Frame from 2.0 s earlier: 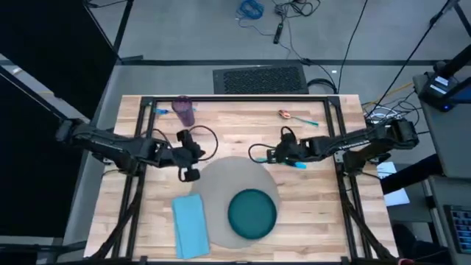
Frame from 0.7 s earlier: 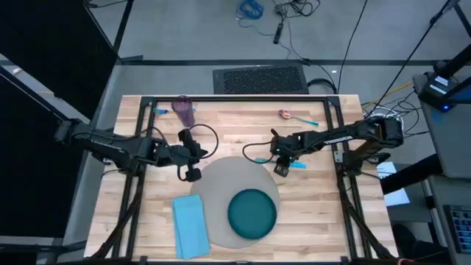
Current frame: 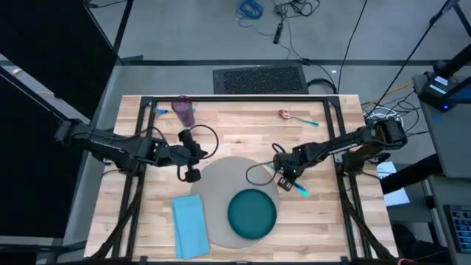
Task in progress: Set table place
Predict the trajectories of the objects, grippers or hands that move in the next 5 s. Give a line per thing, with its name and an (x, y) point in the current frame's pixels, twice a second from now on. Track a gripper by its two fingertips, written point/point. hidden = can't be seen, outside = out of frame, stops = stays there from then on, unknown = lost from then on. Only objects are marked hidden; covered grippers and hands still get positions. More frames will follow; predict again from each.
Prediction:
iridescent table knife: (288, 180) (302, 208) (310, 211) (289, 191) (272, 175) (273, 173) (274, 173) (274, 173) (274, 173) (278, 183) (287, 197)
right gripper: (287, 177)/(285, 180) (300, 204)/(297, 206) (310, 209)/(308, 213) (293, 194)/(291, 197) (280, 179)/(277, 183) (278, 172)/(273, 178) (278, 172)/(274, 177) (277, 173)/(274, 176) (277, 173)/(274, 175) (280, 182)/(277, 184) (288, 197)/(286, 198)

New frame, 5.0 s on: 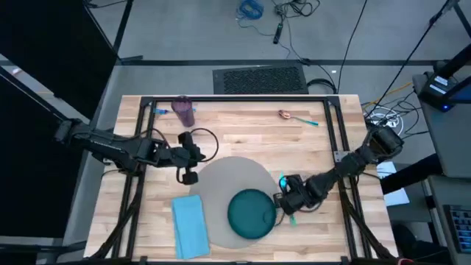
iridescent table knife: (287, 197) (290, 203) stops
left gripper: (206, 156)/(204, 159) (206, 156)/(204, 159) (206, 156)/(204, 159) (206, 156)/(204, 159) (202, 154)/(200, 157) (184, 141)/(183, 144) (188, 108)/(186, 112) (170, 79)/(167, 84) (168, 79)/(165, 86) (177, 82)/(172, 89) (182, 93)/(177, 101)
right gripper: (288, 197)/(286, 198) (291, 204)/(288, 205) (291, 206)/(288, 207) (294, 206)/(287, 208) (294, 201)/(283, 206) (291, 181)/(283, 193) (272, 144)/(269, 152) (263, 136)/(261, 142) (259, 141)/(258, 147) (258, 145)/(258, 152) (258, 152)/(258, 158)

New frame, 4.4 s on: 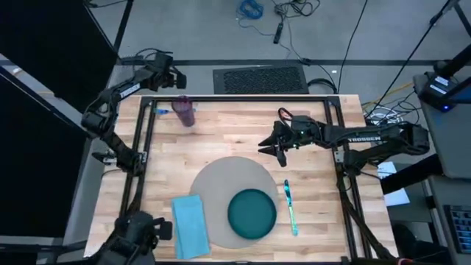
purple plastic cup: (184, 111) (183, 118) (183, 124) (183, 131) (181, 132) (180, 133) stops
left gripper: (177, 79)/(171, 87) (181, 91)/(176, 99) (185, 103)/(181, 110) (189, 114)/(186, 122) (185, 110)/(183, 119) (181, 105)/(179, 115) (178, 102)/(176, 113) (178, 105)/(177, 114) (179, 107)/(178, 114) (179, 110)/(179, 113) (178, 107)/(178, 110)
right gripper: (258, 144)/(258, 151) (258, 150)/(258, 157) (257, 157)/(258, 163) (257, 163)/(258, 169) (257, 162)/(258, 169) (256, 162)/(258, 169) (256, 162)/(258, 169) (258, 163)/(260, 170) stops

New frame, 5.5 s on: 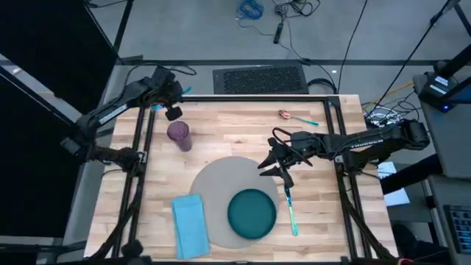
iridescent blue fork: (171, 99) (183, 104) (183, 96) (177, 111) (178, 120) (183, 126) (188, 131) (201, 140) (214, 149) (218, 149) (221, 147)
left gripper: (176, 96)/(177, 99) (185, 102)/(185, 105) (184, 94)/(184, 97) (178, 110)/(178, 113) (179, 119)/(179, 122) (184, 124)/(184, 127) (189, 130)/(188, 132) (203, 139)/(201, 142) (217, 148)/(214, 151) (221, 149)/(219, 152) (223, 148)/(221, 151)
right gripper: (258, 167)/(259, 174) (255, 158)/(256, 165) (252, 152)/(252, 160) (252, 155)/(253, 162) (252, 156)/(253, 163) (252, 155)/(253, 162) (252, 154)/(253, 160) (247, 154)/(247, 159) (241, 155)/(242, 158) (239, 156)/(240, 159) (239, 158)/(240, 161)

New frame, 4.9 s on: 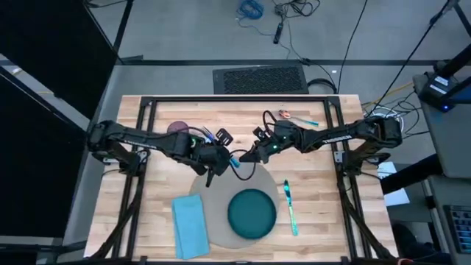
iridescent blue fork: (221, 147) (224, 147) (227, 147) (228, 146) (231, 143) (236, 136) (238, 123) stops
left gripper: (223, 148)/(221, 151) (226, 148)/(224, 151) (230, 148)/(227, 151) (232, 147)/(227, 152) (235, 145)/(230, 154) (236, 139)/(234, 155) (231, 128)/(234, 147) (231, 118)/(238, 136) (237, 113)/(243, 125) (237, 113)/(242, 122) (237, 114)/(241, 120)
right gripper: (239, 158)/(240, 161) (238, 158)/(239, 162) (237, 160)/(239, 163) (238, 161)/(240, 163) (239, 159)/(241, 161) (239, 151)/(241, 154) (239, 137)/(240, 140) (240, 128)/(241, 130) (241, 125)/(242, 128) (241, 121)/(241, 126) (242, 116)/(241, 124)

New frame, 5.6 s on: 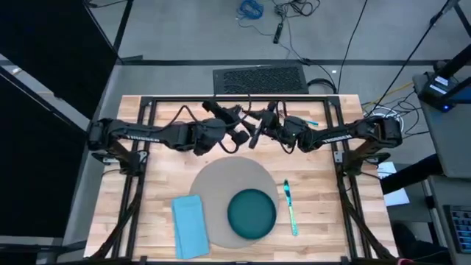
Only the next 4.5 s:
iridescent blue fork: (238, 120) (195, 127) (178, 170) (179, 193) (184, 209) (188, 221) (189, 222) stops
left gripper: (237, 115)/(239, 119) (194, 124)/(197, 126) (177, 167)/(180, 168) (179, 190)/(181, 191) (183, 207)/(186, 207) (186, 220)/(189, 220) (187, 221)/(190, 221) (187, 222)/(191, 222) stops
right gripper: (243, 110)/(240, 121) (265, 97)/(259, 106) (269, 105)/(262, 111) (270, 118)/(265, 124) (272, 130)/(268, 138) (275, 143)/(272, 151) (277, 149)/(276, 157) stops

